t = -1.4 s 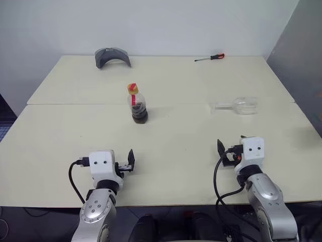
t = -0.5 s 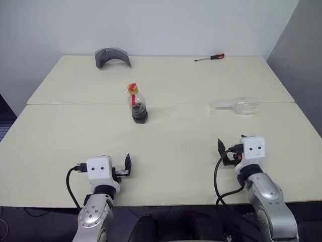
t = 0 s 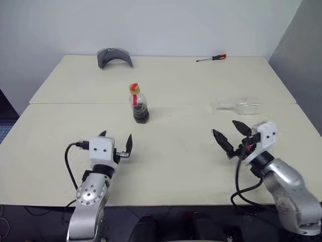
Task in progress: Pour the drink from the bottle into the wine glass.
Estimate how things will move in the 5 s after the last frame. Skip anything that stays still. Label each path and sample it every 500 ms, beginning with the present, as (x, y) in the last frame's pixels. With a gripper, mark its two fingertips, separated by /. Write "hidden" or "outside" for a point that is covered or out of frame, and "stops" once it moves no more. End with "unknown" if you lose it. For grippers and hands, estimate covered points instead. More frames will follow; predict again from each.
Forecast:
plastic bottle with dark drink: (139, 105) (140, 105) (141, 105) (142, 105) (142, 105) (142, 105) (140, 104) (156, 103) (169, 106) (174, 110) (176, 113)
yellow bottle cap: (134, 88) (136, 88) (137, 87) (137, 87) (137, 87) (137, 87) (135, 87) (154, 83) (170, 86) (177, 88) (178, 91)
left gripper: (106, 131)/(131, 134) (113, 123)/(137, 126) (120, 115)/(143, 119) (129, 108)/(150, 110) (132, 104)/(153, 105) (132, 101)/(152, 102) (134, 100)/(150, 101) (154, 98)/(166, 104) (169, 102)/(180, 110) (176, 105)/(186, 114) (180, 108)/(190, 118)
right gripper: (213, 129)/(232, 120) (206, 131)/(223, 120) (200, 133)/(214, 119) (197, 134)/(209, 118) (196, 133)/(209, 118) (196, 132)/(209, 117) (196, 130)/(209, 116) (185, 108)/(200, 94) (175, 95)/(189, 83) (172, 92)/(182, 84) (167, 93)/(173, 85)

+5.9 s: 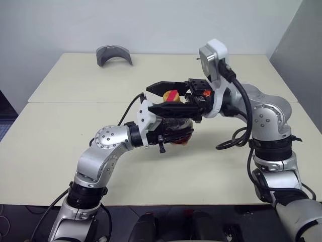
plastic bottle with dark drink: (177, 122) (169, 113) (168, 109) (169, 108) (169, 121) (169, 138) (168, 134) (168, 123) (169, 119) (171, 117) (173, 113)
yellow bottle cap: (172, 96) (165, 90) (165, 86) (166, 85) (165, 98) (164, 114) (163, 111) (165, 102) (167, 99) (174, 95) (182, 91)
left gripper: (188, 118)/(194, 130) (175, 109)/(184, 119) (172, 105)/(183, 115) (173, 104)/(183, 114) (176, 117)/(184, 128) (179, 133)/(185, 145) (176, 129)/(182, 140) (173, 119)/(181, 129) (174, 116)/(182, 126) (174, 115)/(182, 124) (174, 112)/(183, 121)
right gripper: (147, 108)/(146, 89) (158, 103)/(166, 81) (150, 92)/(164, 72) (151, 85)/(159, 74) (149, 102)/(151, 86) (146, 124)/(143, 99) (151, 117)/(156, 92) (150, 104)/(163, 82) (150, 100)/(164, 79) (162, 97)/(175, 77) (175, 92)/(189, 74)

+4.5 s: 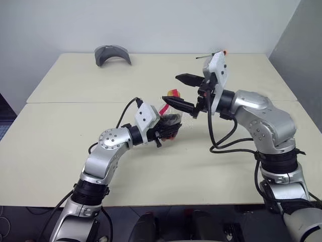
plastic bottle with dark drink: (171, 117) (173, 113) (169, 106) (168, 104) (169, 103) (170, 102) (170, 102) (170, 101) (172, 99) (172, 99) (171, 107)
yellow bottle cap: (174, 95) (182, 91) (177, 83) (175, 80) (175, 79) (177, 79) (177, 78) (177, 78) (180, 75) (180, 75) (177, 81)
left gripper: (174, 115)/(182, 124) (174, 112)/(183, 121) (171, 106)/(180, 115) (170, 102)/(179, 111) (171, 101)/(180, 109) (171, 101)/(181, 109) (171, 100)/(181, 108) (171, 100)/(181, 108) (174, 98)/(183, 106) (174, 98)/(183, 106) (174, 106)/(183, 114)
right gripper: (162, 97)/(175, 77) (175, 92)/(189, 74) (186, 89)/(199, 76) (185, 87)/(197, 76) (177, 85)/(187, 73) (169, 82)/(180, 70) (172, 82)/(184, 71) (191, 88)/(202, 79) (178, 83)/(187, 74) (164, 80)/(176, 68) (163, 86)/(170, 75)

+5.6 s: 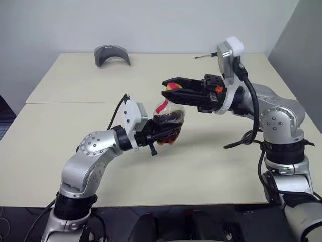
plastic bottle with dark drink: (169, 115) (169, 115) (173, 112) (177, 111) (178, 109) (178, 107) (178, 106) (167, 103) (140, 97) (114, 91) (102, 95)
yellow bottle cap: (174, 89) (173, 89) (178, 87) (183, 85) (184, 84) (185, 83) (191, 79) (189, 98) (179, 80) (169, 62) (166, 62)
left gripper: (175, 115)/(182, 125) (175, 115)/(182, 124) (178, 112)/(186, 121) (181, 110)/(189, 119) (181, 109)/(190, 117) (182, 107)/(191, 116) (182, 106)/(191, 114) (169, 103)/(180, 110) (138, 97)/(151, 101) (107, 91)/(123, 93) (94, 94)/(111, 95)
right gripper: (161, 93)/(162, 83) (161, 93)/(161, 83) (165, 91)/(167, 79) (168, 93)/(175, 75) (184, 91)/(192, 76) (196, 92)/(205, 80) (185, 86)/(193, 73) (177, 91)/(184, 76) (173, 109)/(180, 91) (170, 126)/(176, 105) (166, 128)/(174, 109)

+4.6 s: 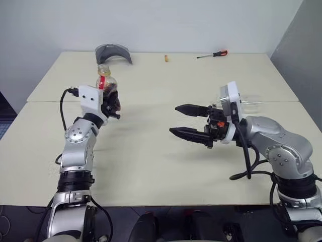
plastic bottle with dark drink: (108, 90) (101, 96) (97, 99) (93, 108) (92, 110) (92, 110) (91, 110) stops
yellow bottle cap: (167, 58) (166, 62) (164, 63) (164, 64) (163, 64) stops
left gripper: (101, 90)/(117, 91) (93, 94)/(110, 95) (88, 97)/(104, 97) (85, 105)/(107, 105) (83, 117)/(108, 116) (104, 124)/(127, 128) (143, 124)/(160, 137) (160, 121)/(174, 139) (159, 120)/(172, 138) (158, 120)/(171, 138) (156, 119)/(169, 138)
right gripper: (169, 130)/(175, 108) (166, 128)/(174, 109) (164, 127)/(176, 111) (164, 125)/(177, 109) (167, 125)/(179, 110) (186, 124)/(200, 111) (210, 120)/(227, 112) (221, 113)/(236, 107) (224, 112)/(231, 102) (228, 112)/(227, 98) (227, 108)/(224, 95)

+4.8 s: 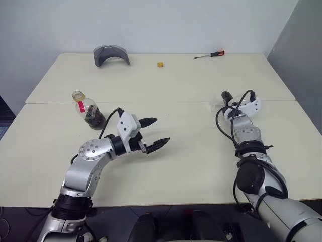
clear wine glass: (236, 103) (237, 94) (230, 70) (197, 83) (164, 96) (161, 99) (161, 101) (161, 103) (162, 103) stops
left gripper: (157, 119)/(170, 138) (154, 119)/(167, 137) (148, 122)/(163, 138) (121, 137)/(142, 146) (94, 152)/(121, 154) (92, 154)/(119, 156) (92, 154)/(118, 157) (97, 149)/(123, 152) (103, 139)/(128, 142) (91, 128)/(119, 129) (70, 121)/(100, 114)
right gripper: (228, 111)/(224, 96) (225, 103)/(224, 94) (215, 86)/(218, 83) (188, 96)/(192, 95) (162, 107)/(167, 106) (159, 109)/(165, 108) (158, 110)/(164, 109) (153, 114)/(167, 108) (171, 122)/(188, 112) (185, 135)/(198, 117) (183, 139)/(195, 118)

